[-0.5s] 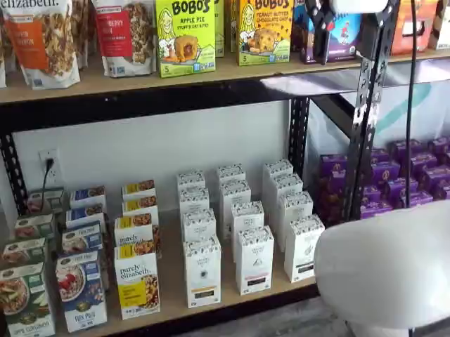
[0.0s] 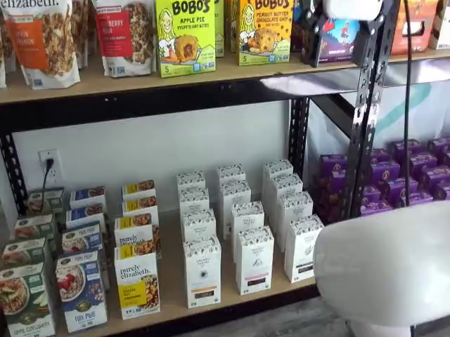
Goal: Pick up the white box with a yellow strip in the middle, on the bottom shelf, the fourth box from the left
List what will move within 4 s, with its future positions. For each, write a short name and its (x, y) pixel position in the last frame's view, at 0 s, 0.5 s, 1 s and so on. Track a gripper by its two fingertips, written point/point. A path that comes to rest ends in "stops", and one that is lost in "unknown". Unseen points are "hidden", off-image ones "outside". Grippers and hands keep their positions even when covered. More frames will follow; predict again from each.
gripper: (314, 59)/(356, 61) (294, 87)/(335, 85) (271, 116)/(309, 113) (251, 145)/(288, 139) (236, 173)/(271, 166) (219, 201)/(252, 193) (204, 226)/(236, 217) (200, 243)/(229, 236) (201, 252)/(229, 246)

